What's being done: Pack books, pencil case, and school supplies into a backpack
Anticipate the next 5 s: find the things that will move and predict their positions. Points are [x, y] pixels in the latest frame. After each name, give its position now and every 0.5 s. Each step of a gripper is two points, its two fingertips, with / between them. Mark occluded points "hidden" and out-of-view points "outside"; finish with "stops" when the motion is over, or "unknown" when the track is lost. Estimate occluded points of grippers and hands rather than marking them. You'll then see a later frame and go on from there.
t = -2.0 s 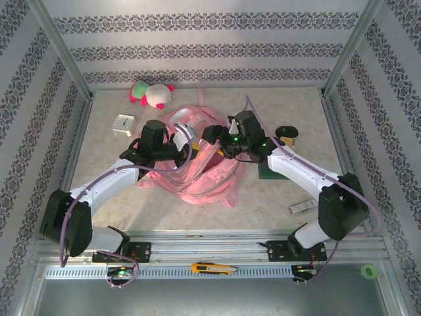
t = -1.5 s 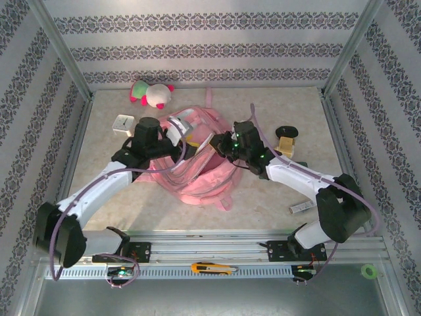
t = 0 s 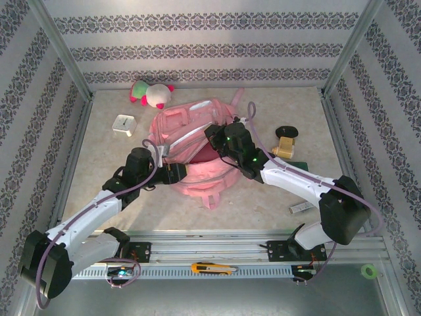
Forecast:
pink backpack: [195, 149] [195, 149] [195, 149] [195, 149] [195, 150] [196, 151] [197, 152] [198, 154] [197, 155] [199, 155] [201, 155]
robot's left gripper: [182, 170]/[190, 170] [185, 168]/[191, 169] [188, 173]/[193, 174] [185, 171]/[185, 171] [175, 172]/[175, 172] [165, 168]/[165, 168] [165, 164]/[165, 164] [175, 172]/[175, 172] [175, 172]/[175, 172] [170, 166]/[170, 166] [163, 157]/[163, 157]
robot's right gripper: [206, 128]/[207, 129] [206, 129]/[206, 130] [205, 129]/[205, 130] [203, 129]/[204, 130] [206, 127]/[206, 128] [209, 127]/[210, 128] [213, 128]/[213, 129] [208, 130]/[212, 138] [198, 138]/[198, 138] [205, 138]/[206, 138] [206, 137]/[207, 138]

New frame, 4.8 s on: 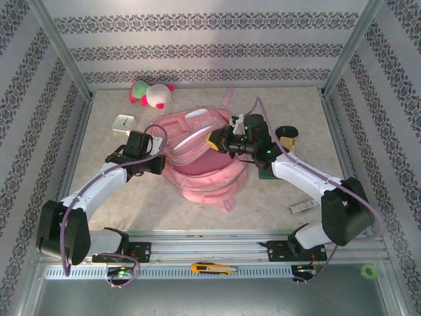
pink backpack: [201, 155] [202, 155] [200, 155] [199, 154] [200, 152] [200, 150] stops
robot's left gripper: [166, 162]/[166, 162] [157, 151]/[163, 152] [152, 155]/[162, 152] [157, 175]/[166, 168] [158, 161]/[167, 155] [144, 155]/[156, 150] [147, 154]/[159, 153] [153, 145]/[166, 145] stops
robot's right gripper: [206, 138]/[206, 138] [208, 135]/[208, 135] [206, 133]/[206, 133] [200, 132]/[201, 132] [198, 135]/[199, 136] [201, 157]/[208, 166] [222, 168]/[233, 178] [272, 169]/[286, 181] [279, 165]/[295, 180] [278, 162]/[292, 177] [276, 153]/[291, 166]

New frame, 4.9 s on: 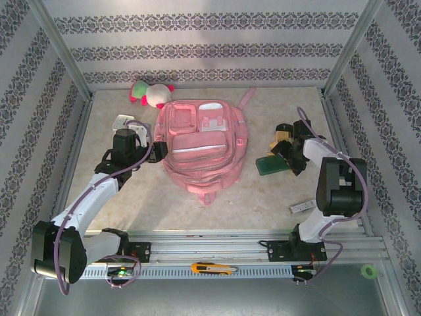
dark green pencil case: [281, 163] [283, 164] [284, 165] [285, 165] [285, 166] [287, 167] [288, 168] [287, 166] [286, 161] [284, 163] [282, 162]
robot's left gripper: [156, 145]/[169, 146] [157, 146]/[169, 146] [156, 146]/[169, 147] [157, 146]/[169, 147] [157, 146]/[170, 147] [157, 146]/[170, 147] [158, 146]/[170, 147] [160, 145]/[172, 148] [192, 153]/[197, 168] [202, 146]/[206, 163] [205, 148]/[207, 167]
robot's right gripper: [277, 154]/[291, 168] [276, 155]/[294, 166] [285, 160]/[306, 170] [279, 157]/[296, 172] [275, 159]/[292, 172] [281, 157]/[300, 170] [277, 161]/[295, 173] [281, 167]/[292, 175] [279, 157]/[291, 165] [278, 160]/[290, 167] [276, 158]/[287, 165]

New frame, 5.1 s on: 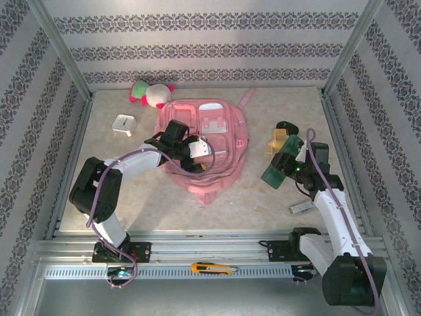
pink backpack: [201, 147] [202, 146] [203, 151] [203, 157] stops
dark green pencil case: [282, 162] [277, 160] [249, 167] [219, 174] [209, 169] [204, 163] [203, 161] [203, 154] [202, 145] [201, 142] hidden
robot's left gripper: [205, 148]/[207, 167] [206, 156]/[206, 159] [204, 145]/[204, 146] [205, 140]/[205, 141] [206, 140]/[206, 141] [206, 140]/[206, 141] [206, 137]/[206, 137] [206, 136]/[206, 136] [204, 132]/[205, 132] [204, 138]/[204, 139] [199, 143]/[206, 152]
robot's right gripper: [276, 158]/[287, 164] [273, 157]/[284, 163] [244, 157]/[255, 149] [221, 186]/[220, 169] [211, 174]/[207, 157] [215, 175]/[218, 155] [208, 176]/[219, 175] [195, 167]/[200, 170] [200, 138]/[206, 142] [206, 160]/[216, 162] [221, 168]/[234, 165]

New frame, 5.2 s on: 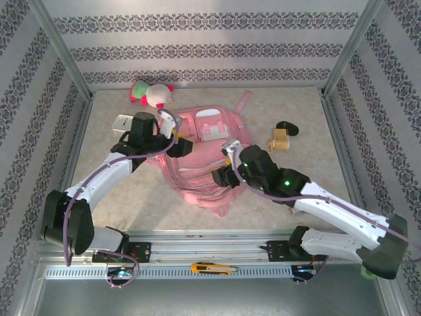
pink backpack: [204, 156] [204, 155] [204, 153] [208, 150] [210, 149] [209, 149] [207, 149] [205, 149] [200, 145] stops
robot's left gripper: [186, 136]/[196, 144] [151, 138]/[163, 139] [150, 141]/[162, 145] [163, 149]/[171, 150] [176, 159]/[181, 158] [178, 158]/[179, 158] [176, 162]/[177, 162] [175, 163]/[177, 164] [185, 170]/[185, 170] [196, 172]/[196, 172] [193, 180]/[193, 180]
robot's right gripper: [213, 169]/[225, 161] [198, 197]/[202, 180] [205, 186]/[205, 186] [227, 177]/[227, 177] [229, 178]/[229, 178] [229, 178]/[229, 178] [226, 176]/[226, 176] [223, 174]/[223, 174] [220, 165]/[220, 165] [216, 166]/[223, 158] [238, 168]/[248, 171]

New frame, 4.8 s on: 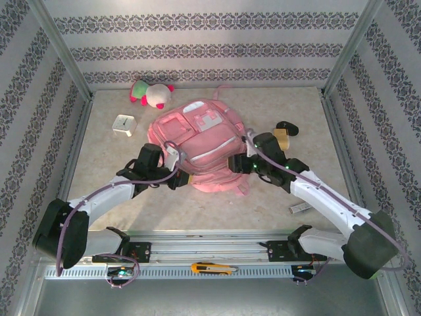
robot's left gripper: [194, 178]/[194, 178] [195, 183]/[195, 183] [211, 187]/[212, 188] [213, 172]/[219, 182] [198, 157]/[202, 175] [204, 156]/[203, 176] [208, 159]/[206, 175] [209, 157]/[209, 157] stops
robot's right gripper: [230, 159]/[241, 157] [235, 171]/[238, 172] [231, 169]/[233, 170] [232, 166]/[238, 169] [235, 165]/[242, 167] [233, 167]/[241, 168] [234, 166]/[242, 167] [235, 164]/[244, 165] [226, 169]/[234, 169] [218, 166]/[226, 165] [225, 161]/[235, 160]

